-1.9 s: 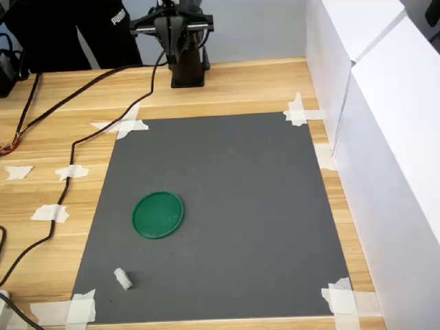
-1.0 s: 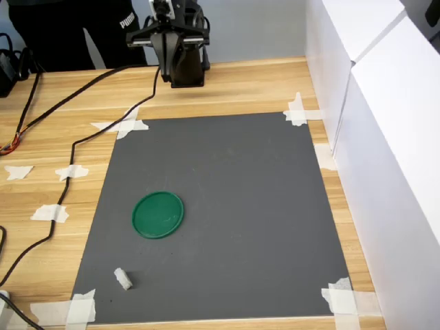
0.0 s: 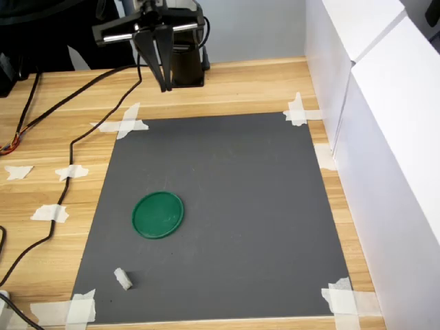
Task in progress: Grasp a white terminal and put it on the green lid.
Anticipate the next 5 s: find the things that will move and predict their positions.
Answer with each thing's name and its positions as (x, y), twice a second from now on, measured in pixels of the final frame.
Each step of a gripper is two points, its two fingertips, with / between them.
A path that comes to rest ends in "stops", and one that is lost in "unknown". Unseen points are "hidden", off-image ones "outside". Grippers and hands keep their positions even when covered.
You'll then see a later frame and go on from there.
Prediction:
gripper: (167, 94)/(167, 94) (156, 127)/(156, 127) (142, 159)/(103, 170) (134, 178)/(72, 200) (115, 221)/(52, 246) (130, 238)/(77, 268) (146, 242)/(94, 270) (157, 247)/(108, 274) (155, 250)/(109, 275) (154, 251)/(109, 275) (142, 248)/(95, 273)

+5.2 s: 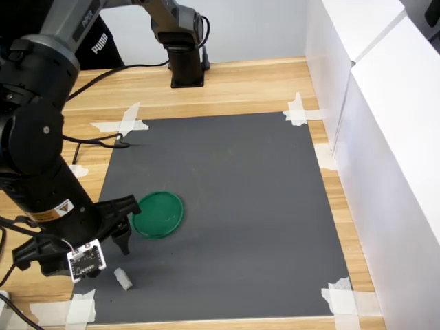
white terminal: (123, 278) (123, 278) hidden hidden hidden hidden hidden (138, 235) (153, 191) hidden hidden
gripper: (129, 247)/(81, 272) (123, 255)/(73, 282) (132, 256)/(85, 284) (141, 257)/(96, 286) (142, 260)/(99, 290) (140, 264)/(109, 286) (138, 272)/(131, 277) (141, 224)/(133, 229) (156, 189)/(150, 192) (153, 200)/(147, 203) (161, 197)/(143, 209)

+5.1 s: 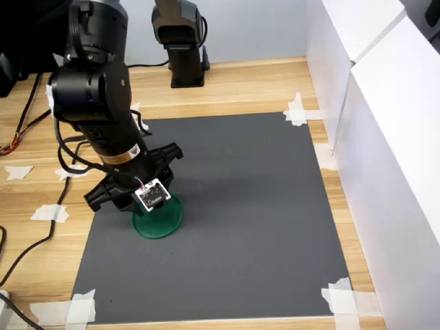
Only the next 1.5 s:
gripper: (165, 195)/(140, 211) (147, 156)/(119, 164) (139, 33)/(139, 33) (184, 58)/(184, 58)

